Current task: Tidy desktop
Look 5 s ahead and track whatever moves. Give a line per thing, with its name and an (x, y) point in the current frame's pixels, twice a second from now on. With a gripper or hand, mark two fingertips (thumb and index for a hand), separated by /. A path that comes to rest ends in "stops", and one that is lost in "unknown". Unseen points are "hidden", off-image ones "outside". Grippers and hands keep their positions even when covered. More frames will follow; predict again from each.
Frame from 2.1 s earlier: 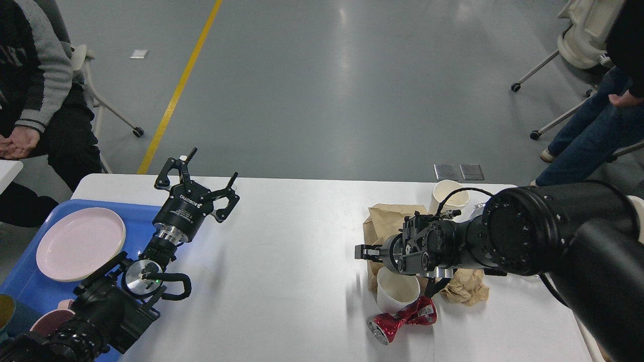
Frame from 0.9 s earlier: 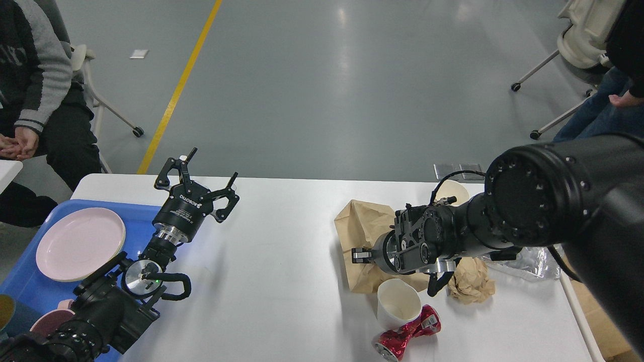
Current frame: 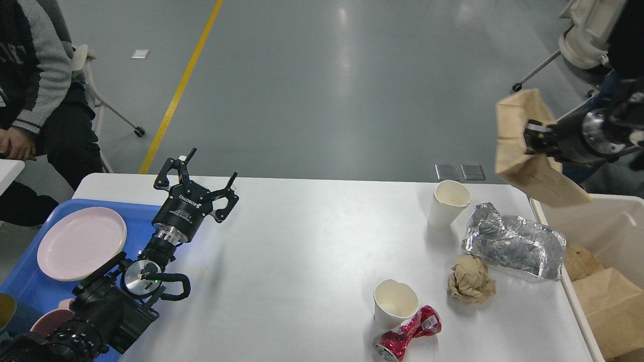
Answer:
brown paper bag: (532, 152) (618, 246) (609, 296) (603, 293) stops
white paper cup: (448, 204) (448, 204) (448, 204) (448, 204) (448, 204) (448, 204) (448, 204) (448, 204) (449, 205) (450, 206) (460, 175)
human hand on the left: (3, 144)/(8, 158) (7, 144)/(12, 158) (33, 148)/(38, 158) (33, 148)/(38, 158) (38, 147)/(44, 156) (38, 147)/(44, 156) stops
robot's right gripper: (528, 147)/(528, 147) (628, 246)/(628, 246) (611, 243)/outside (591, 162)/(629, 185) (430, 150)/(469, 169) (444, 172)/(482, 186) (473, 181)/(501, 207) (464, 187)/(488, 214) (466, 200)/(480, 215) (466, 209)/(466, 209) (489, 198)/(489, 198)

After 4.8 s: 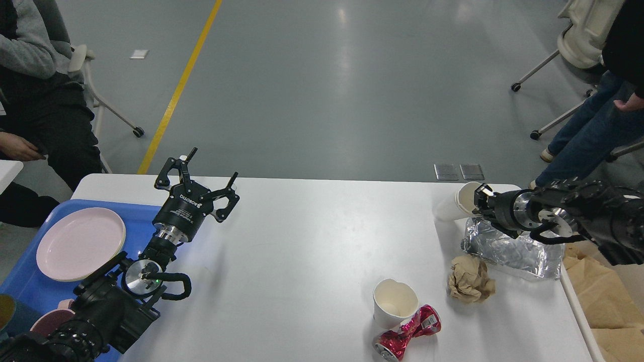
white paper cup: (459, 202) (461, 127) (495, 164) (555, 214) (622, 274) hidden hidden hidden hidden hidden hidden
human hand on the left: (35, 148)/(41, 158) (30, 151)/(36, 160) (35, 149)/(41, 158) (23, 148)/(31, 160) (5, 150)/(18, 164) (8, 153)/(26, 166) stops
robot's right gripper: (477, 206)/(477, 206) (475, 127)/(475, 127) (458, 163)/(458, 163) (625, 215)/(625, 215) (640, 249)/outside (610, 197)/outside (445, 187)/(486, 212) (499, 227)/(541, 248) (539, 250)/(578, 274) (553, 267)/(553, 267) (550, 265)/(550, 265)

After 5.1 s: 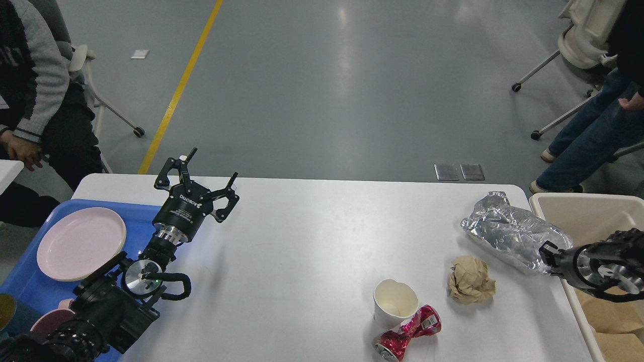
aluminium foil tray: (514, 232) (457, 133) (446, 156) (583, 214) (619, 252) (586, 271) (585, 277) stops
human hand on the right: (620, 101)/(627, 109) outside outside (619, 102)/(626, 110) (623, 103)/(630, 111) (626, 103)/(633, 111) (633, 97)/(638, 103) (621, 76)/(627, 82) outside outside outside
robot's right gripper: (550, 264)/(550, 264) (506, 149)/(506, 149) (493, 162)/(493, 162) outside outside (643, 230)/outside (485, 163)/(526, 185) (458, 230)/(501, 250) (449, 250)/(487, 270) (465, 275)/(477, 281) (470, 274)/(470, 274)

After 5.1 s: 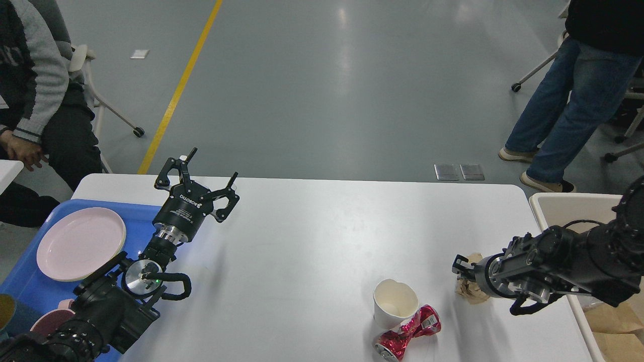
crumpled brown paper ball: (474, 279) (451, 216) (472, 226) (591, 241) (611, 272) (592, 290) hidden hidden hidden hidden hidden
robot's right gripper: (470, 273)/(470, 273) (435, 206)/(435, 206) (479, 206)/(479, 206) (600, 238)/(600, 238) (610, 249)/outside (604, 237)/(640, 269) (478, 181)/(516, 204) (428, 235)/(470, 257) (401, 275)/(438, 302) (404, 303)/(423, 318) (406, 309)/(406, 309)

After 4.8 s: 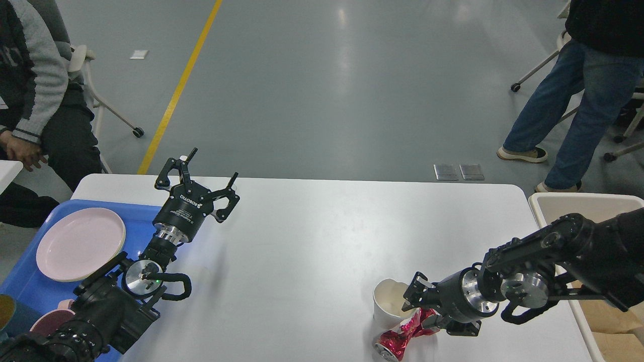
white paper cup: (394, 304) (391, 300) (384, 226) (433, 192) (558, 213) (603, 245) (581, 285) (578, 293) hidden hidden hidden
crushed red can: (408, 333) (408, 333) (408, 333) (408, 333) (408, 333) (408, 333) (408, 333) (408, 333) (408, 333) (407, 327) (406, 319)
human hand on the left: (9, 153)/(28, 169) (9, 153)/(28, 169) (10, 152)/(29, 169) (10, 152)/(28, 169) (7, 154)/(25, 169) (9, 153)/(27, 170) (8, 149)/(23, 167) (8, 132)/(13, 148) (6, 122)/(8, 140) (13, 115)/(15, 132) (25, 108)/(28, 123)
robot's right gripper: (410, 310)/(410, 310) (405, 306)/(405, 306) (400, 221)/(400, 221) (468, 189)/(468, 189) (615, 207)/(615, 207) (629, 215)/outside (578, 185)/(614, 212) (442, 239)/(480, 265) (416, 296)/(448, 331) (395, 321)/(415, 348) (399, 325)/(399, 325)

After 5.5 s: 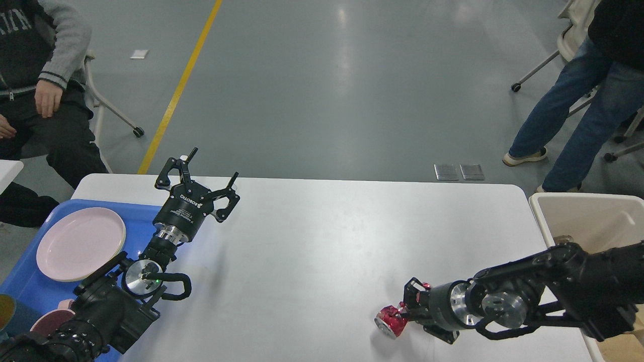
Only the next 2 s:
crushed red can: (404, 311) (455, 246) (509, 235) (561, 260) (583, 275)
human hand on the left: (36, 102)/(40, 115) (60, 83)/(66, 92) (64, 75)/(71, 83) (66, 77)/(75, 85) (64, 82)/(73, 88)
robot's right gripper: (403, 312)/(403, 312) (421, 231)/(421, 231) (577, 215)/(577, 215) (577, 240)/(620, 260) (566, 189)/(585, 223)

